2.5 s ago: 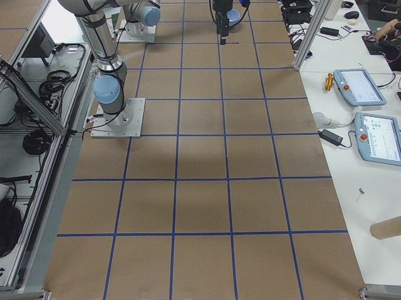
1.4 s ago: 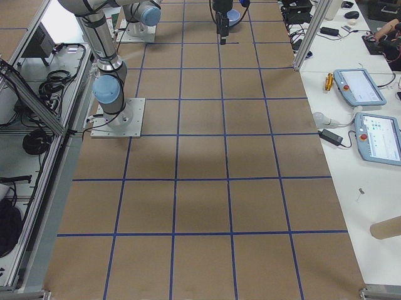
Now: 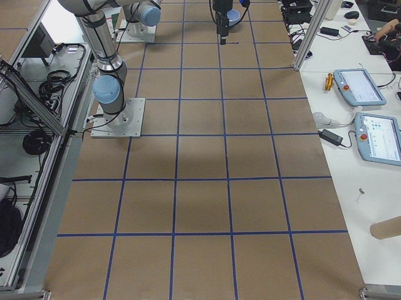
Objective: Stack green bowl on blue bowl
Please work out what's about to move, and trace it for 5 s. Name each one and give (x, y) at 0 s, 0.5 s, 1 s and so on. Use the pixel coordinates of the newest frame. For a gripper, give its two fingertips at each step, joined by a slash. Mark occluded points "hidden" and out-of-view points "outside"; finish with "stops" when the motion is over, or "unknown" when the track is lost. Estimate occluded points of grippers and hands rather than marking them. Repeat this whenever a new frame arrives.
green bowl: hidden hidden hidden hidden hidden hidden hidden (233, 6) (233, 10) (232, 14) (232, 14)
robot's left gripper: outside outside outside outside outside outside (215, 2)/(215, 2) (215, 8)/(214, 8) (216, 8)/(213, 9) (221, 1)/(209, 4) outside

